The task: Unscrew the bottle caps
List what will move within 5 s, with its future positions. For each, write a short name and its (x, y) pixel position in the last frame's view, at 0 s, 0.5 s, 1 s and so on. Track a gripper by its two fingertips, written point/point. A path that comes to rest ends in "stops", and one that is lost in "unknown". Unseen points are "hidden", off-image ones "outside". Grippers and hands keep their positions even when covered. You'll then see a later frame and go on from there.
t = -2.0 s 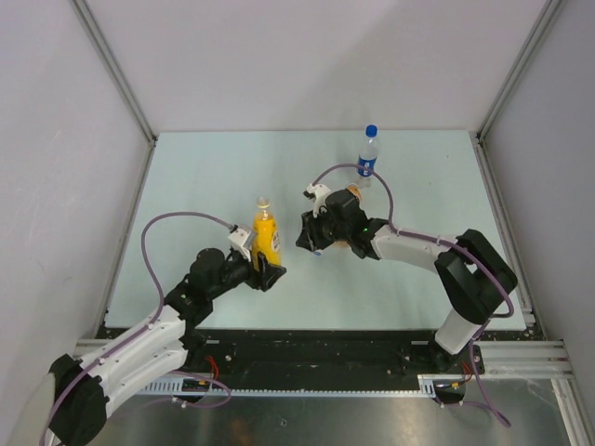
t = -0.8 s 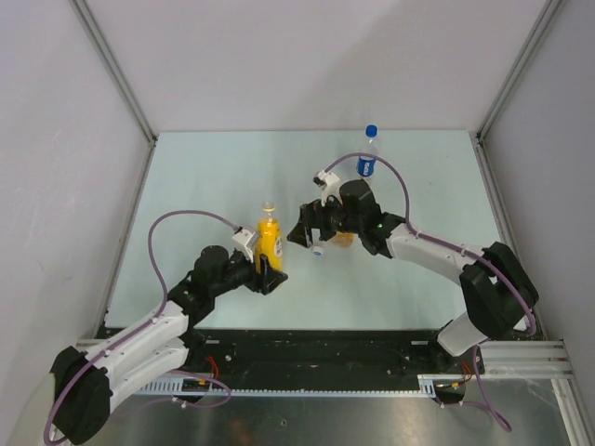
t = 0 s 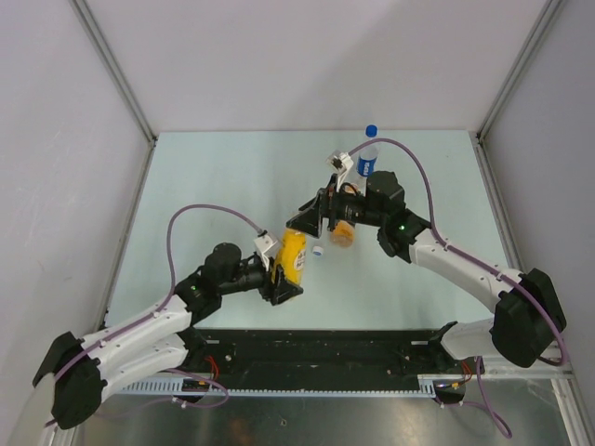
yellow juice bottle: (292, 256) (294, 258) (298, 261) (304, 255) (309, 241) (311, 220) (309, 212) stops
robot's left gripper: (292, 274)/(302, 289) (292, 274)/(303, 290) (275, 256)/(297, 275) (252, 243)/(278, 257) (248, 245)/(276, 258) (249, 247)/(276, 260) (252, 250)/(279, 263) (253, 251)/(279, 264) (256, 254)/(282, 268) stops
robot's right gripper: (287, 223)/(298, 210) (291, 220)/(294, 216) (295, 222)/(299, 218) (302, 219)/(307, 214) (307, 209)/(313, 204) (308, 188)/(316, 183) (301, 187)/(309, 183) (290, 199)/(316, 182) (318, 177)/(347, 164) (349, 160)/(379, 158) (358, 127)/(389, 130)

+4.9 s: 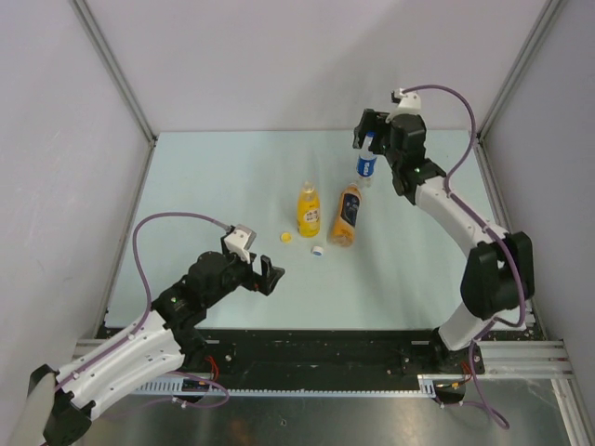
clear water bottle with blue label and cap: (367, 159) (366, 160) (369, 161) (375, 148) (365, 171) (340, 230) (328, 245) (323, 248) (322, 246) (313, 236) (307, 231)
robot's left gripper: (257, 255)/(283, 269) (257, 257)/(283, 270) (258, 257)/(284, 271) (259, 244)/(285, 260) (266, 240)/(289, 261) (279, 237)/(295, 268) (309, 247)/(315, 281) (322, 255)/(325, 288) (324, 260)/(327, 279) (313, 256)/(320, 273) (295, 252)/(308, 266)
robot's right gripper: (358, 130)/(389, 133) (360, 123)/(380, 124) (368, 128)/(378, 128) (384, 106)/(396, 106) (376, 131)/(387, 127) (337, 189)/(340, 180) (316, 210)/(317, 202) (312, 208)/(313, 200) (311, 204)/(312, 196) (315, 200)/(324, 174) (318, 176)/(339, 163)

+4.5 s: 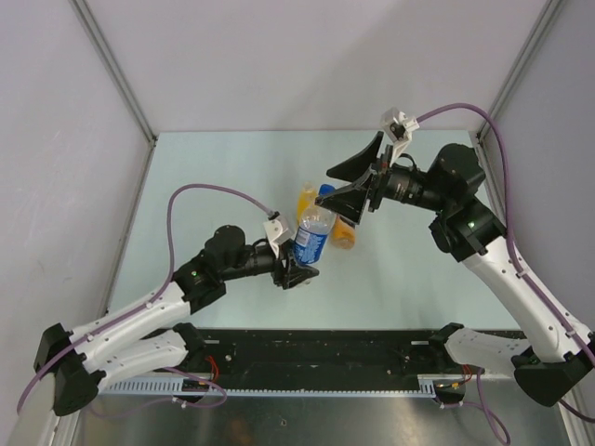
clear water bottle with blue label and cap: (312, 235) (307, 231) (303, 226) (299, 223) (297, 222) (299, 234) (306, 260) (314, 287) (316, 297) (319, 272) (321, 244)
robot's left gripper: (311, 254)/(319, 271) (293, 253)/(307, 267) (283, 250)/(300, 262) (274, 246)/(292, 257) (272, 246)/(290, 257) (273, 249)/(290, 261) (297, 268)/(309, 286) (317, 299)/(319, 323) (320, 310)/(319, 334) (321, 281)/(327, 303) (304, 257)/(317, 274)
robot's right gripper: (316, 197)/(327, 171) (316, 175)/(338, 164) (314, 180)/(335, 173) (308, 188)/(321, 185) (307, 191)/(313, 189) (305, 194)/(311, 191) (312, 213)/(315, 206) (328, 252)/(324, 240) (333, 265)/(328, 252) (335, 241)/(337, 202) (334, 208)/(349, 180)

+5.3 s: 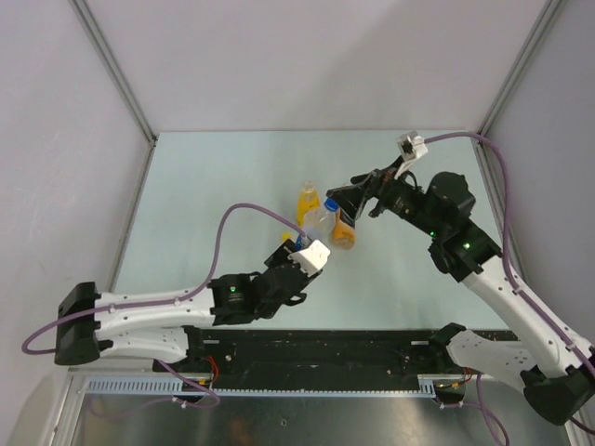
clear water bottle with blue label and cap: (313, 229) (309, 226) (308, 227) (309, 233) (313, 256) (317, 282) (319, 292) (318, 281) (314, 258) (311, 236) (306, 225)
robot's left gripper: (291, 250)/(306, 264) (282, 247)/(298, 259) (281, 247)/(296, 259) (285, 252)/(301, 265) (307, 270)/(317, 289) (318, 296)/(319, 319) (320, 308)/(317, 331) (319, 293)/(320, 315) (309, 270)/(317, 290) (291, 255)/(305, 269) (286, 247)/(302, 259)
robot's right gripper: (328, 191)/(351, 179) (325, 198)/(339, 195) (324, 199)/(331, 198) (320, 202)/(326, 199) (323, 219)/(325, 211) (334, 250)/(331, 238) (338, 266)/(333, 252) (337, 267)/(329, 223) (339, 259)/(335, 214) (328, 209)/(341, 182) (319, 193)/(337, 182)

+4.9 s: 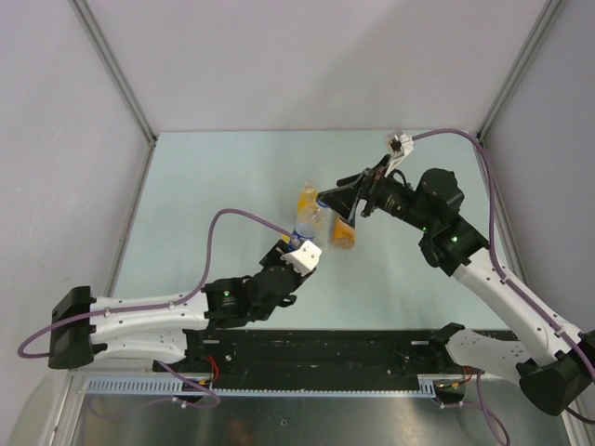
clear water bottle with blue label and cap: (306, 226) (306, 222) (307, 223) (311, 227) (316, 250) (317, 271) (317, 282) (310, 278) (303, 250) (303, 229) (305, 224)
robot's left gripper: (286, 248)/(302, 260) (284, 244)/(300, 256) (284, 245)/(299, 257) (289, 247)/(305, 260) (308, 266)/(317, 285) (324, 306)/(321, 328) (324, 312)/(319, 334) (315, 289)/(316, 312) (301, 262)/(311, 280) (286, 249)/(301, 262) (285, 248)/(300, 260)
robot's right gripper: (319, 194)/(337, 182) (320, 191)/(333, 187) (321, 193)/(324, 192) (322, 194)/(326, 192) (323, 212)/(325, 206) (335, 260)/(330, 249) (340, 272)/(330, 247) (336, 270)/(326, 227) (333, 231)/(341, 196) (325, 198)/(345, 181) (319, 196)/(339, 187)

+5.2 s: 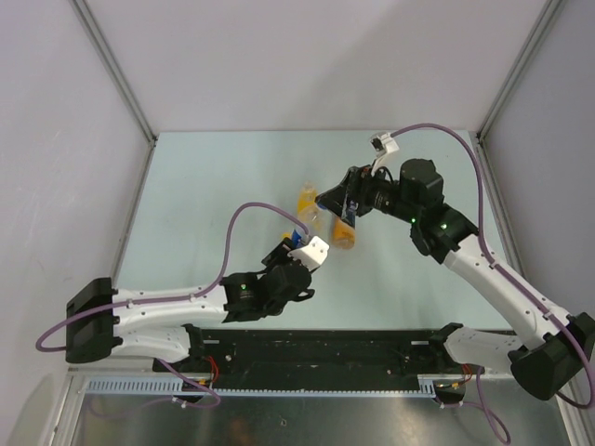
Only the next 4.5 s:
clear water bottle with blue label and cap: (306, 226) (307, 226) (308, 233) (309, 253) (313, 286) (318, 296) (317, 288) (313, 275) (306, 255) (309, 251)
robot's left gripper: (284, 247)/(299, 259) (283, 247)/(298, 259) (286, 250)/(301, 263) (300, 273)/(310, 291) (315, 302)/(316, 324) (318, 309)/(316, 332) (318, 307)/(315, 330) (313, 285)/(317, 307) (301, 264)/(310, 282) (297, 264)/(308, 280)
robot's right gripper: (317, 198)/(336, 190) (321, 198)/(326, 196) (320, 200)/(325, 197) (318, 221)/(320, 215) (330, 256)/(326, 246) (341, 270)/(336, 259) (343, 275)/(334, 243) (333, 262)/(329, 218) (326, 247)/(329, 206) (313, 221)/(325, 190)

